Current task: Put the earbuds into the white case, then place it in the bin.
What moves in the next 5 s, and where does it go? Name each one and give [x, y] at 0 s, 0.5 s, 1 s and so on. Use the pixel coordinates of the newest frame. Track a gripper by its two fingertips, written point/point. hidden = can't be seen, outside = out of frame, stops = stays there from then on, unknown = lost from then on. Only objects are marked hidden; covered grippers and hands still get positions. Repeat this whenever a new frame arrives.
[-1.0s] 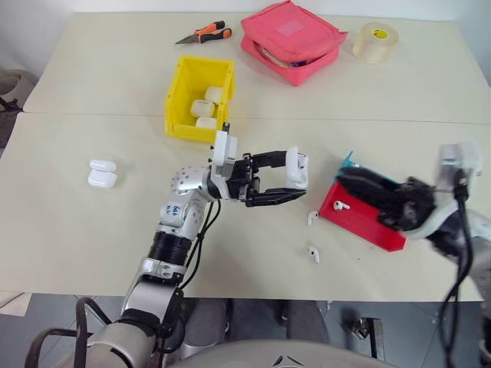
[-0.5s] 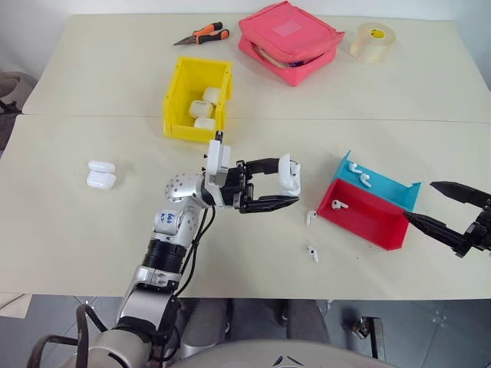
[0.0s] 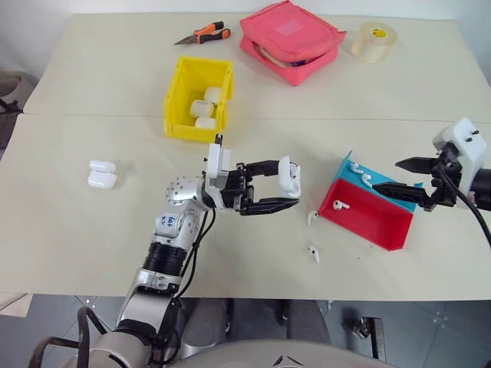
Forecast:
white earbud charging case: [289, 177] [291, 178] [292, 177] [292, 177] [292, 176] [292, 176] [292, 176] [291, 176] [291, 176] [295, 171] [299, 167]
white earbud: [366, 180] [366, 180] [366, 180] [366, 180] [366, 180] [366, 180] [366, 180] [365, 179] [363, 158] [328, 154] [311, 164]
left gripper: [295, 165]/[299, 201] [296, 165]/[301, 201] [296, 164]/[302, 201] [296, 164]/[302, 200] [296, 164]/[302, 200] [296, 164]/[302, 200] [296, 164]/[302, 200] [296, 164]/[302, 200] [297, 164]/[302, 201] [300, 159]/[305, 195] [303, 155]/[308, 192]
right gripper: [395, 164]/[371, 186] [383, 165]/[360, 184] [370, 171]/[359, 182] [366, 173]/[358, 182] [367, 174]/[362, 185] [367, 174]/[363, 185] [366, 173]/[363, 185] [365, 174]/[362, 184] [364, 152]/[358, 162] [327, 150]/[321, 158] [311, 161]/[304, 169]

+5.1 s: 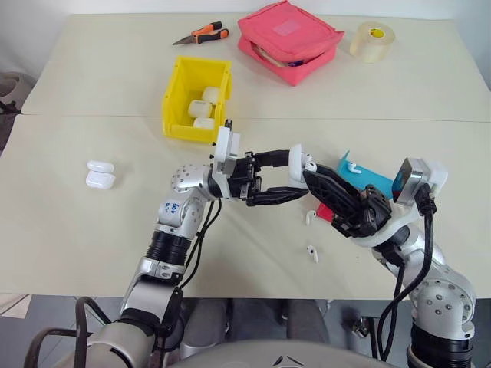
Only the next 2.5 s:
white earbud charging case: [299, 166] [295, 163] [275, 174] [295, 189] [253, 154] [204, 112]
white earbud: [309, 166] [300, 170] hidden hidden hidden hidden
left gripper: [303, 155]/[309, 191] [298, 153]/[302, 188] [278, 161]/[281, 194] [299, 175]/[297, 207] [252, 142]/[260, 167] [195, 106]/[217, 120]
right gripper: [309, 163]/[302, 171] [305, 165]/[297, 178] [327, 183]/[320, 197] [291, 192]/[288, 195] [327, 181]/[313, 199] [359, 160]/[330, 197]

